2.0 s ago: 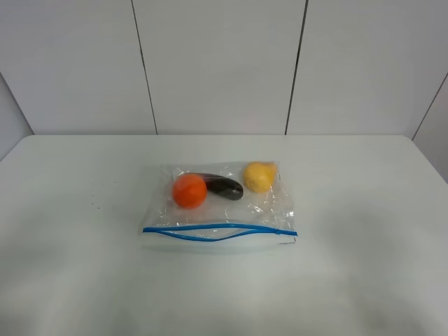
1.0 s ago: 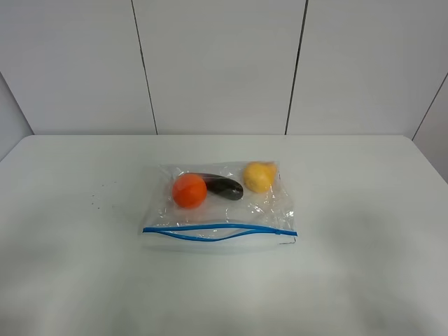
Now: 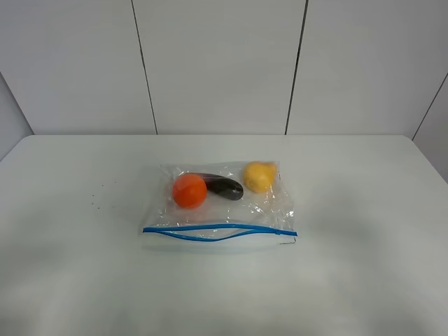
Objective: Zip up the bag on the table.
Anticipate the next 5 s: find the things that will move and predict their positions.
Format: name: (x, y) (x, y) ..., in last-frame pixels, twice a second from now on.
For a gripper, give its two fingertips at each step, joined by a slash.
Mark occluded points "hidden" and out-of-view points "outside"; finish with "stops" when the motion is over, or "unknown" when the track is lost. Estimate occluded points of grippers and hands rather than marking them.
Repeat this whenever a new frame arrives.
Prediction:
right gripper: outside (380, 273)/(405, 333) (348, 226)/(370, 264) (334, 206)/(356, 233) (333, 203)/(356, 228) (318, 204)/(337, 229) (296, 210)/(314, 232) (272, 211)/(290, 234) (270, 214)/(285, 232) (274, 216)/(283, 226) (277, 220)/(280, 224)

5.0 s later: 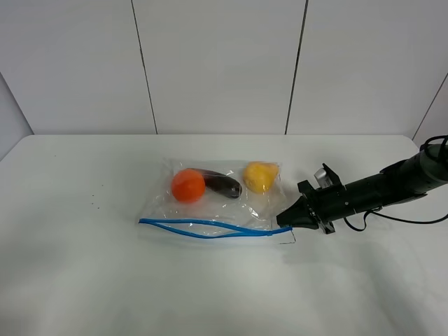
clear zip bag with blue zipper holding produce: (218, 198) (217, 198) (217, 189) (218, 181) (219, 182) (219, 182) (219, 182) (218, 182) stops
left gripper: outside outside outside outside outside outside outside outside (48, 116)/(77, 141) (157, 153)/(183, 173) (237, 187)/(254, 200)
right gripper: (277, 220)/(279, 224) (275, 219)/(277, 223) (275, 202)/(278, 207) (278, 186)/(280, 191) (279, 187)/(281, 192) (279, 188)/(281, 192) (279, 187)/(281, 192) (276, 188)/(279, 193) (272, 189)/(275, 194) stops

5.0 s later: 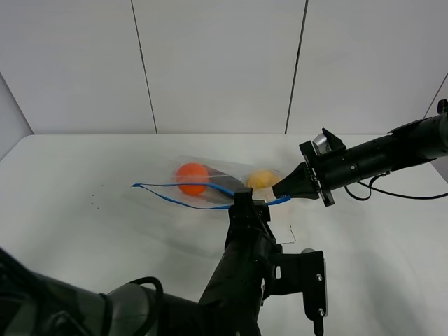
clear zip bag with blue zipper holding produce: (215, 184) (215, 184) (215, 184) (215, 184) (215, 184) (215, 184) (215, 182) (215, 180) (215, 179) (216, 177) (218, 173)
left gripper: (243, 190)/(260, 202) (248, 174)/(265, 191) (253, 177)/(269, 196) (257, 171)/(269, 191) (254, 168)/(258, 174) (254, 168)/(257, 173) (245, 167)/(247, 172) (236, 166)/(239, 171) (228, 161)/(231, 165) (206, 148)/(209, 153) (182, 130)/(184, 135)

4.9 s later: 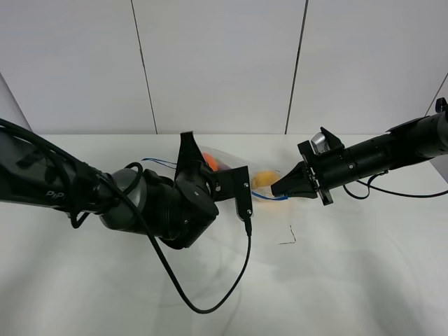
left gripper: (187, 132)/(190, 137) (165, 125)/(168, 130) (149, 120)/(153, 125) (140, 118)/(143, 123) (133, 118)/(137, 123) (127, 118)/(143, 133) (114, 106)/(135, 120) (101, 100)/(117, 97) (49, 87)/(56, 65) outside outside
right gripper: (271, 189)/(274, 193) (271, 190)/(274, 194) (272, 190)/(274, 195) (272, 191)/(274, 195) (272, 191)/(274, 195) (274, 195)/(277, 200) stops

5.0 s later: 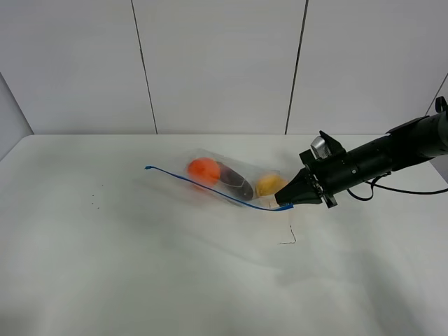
right gripper: (275, 197)/(278, 202) (275, 197)/(278, 202) (275, 197)/(278, 202) (275, 197)/(278, 202) (275, 197)/(278, 202) (275, 197)/(278, 202) (275, 196)/(278, 201) (274, 195)/(277, 200) (274, 194)/(277, 199) (274, 194)/(277, 199) (267, 184)/(288, 205)

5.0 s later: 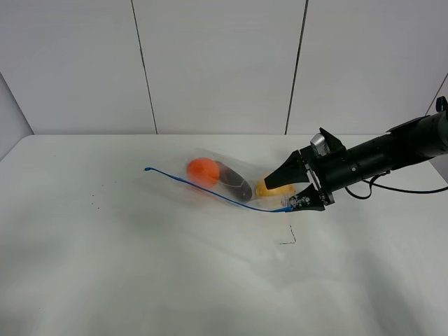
clear zip bag with blue zipper holding produce: (221, 182) (226, 189) (226, 195) (226, 198) stops
right gripper: (266, 183)/(289, 205) (274, 181)/(300, 200) (277, 182)/(305, 200) (298, 192)/(331, 204) (353, 203)/(401, 201) (384, 179)/(439, 173) (411, 165)/(447, 167) outside outside outside outside

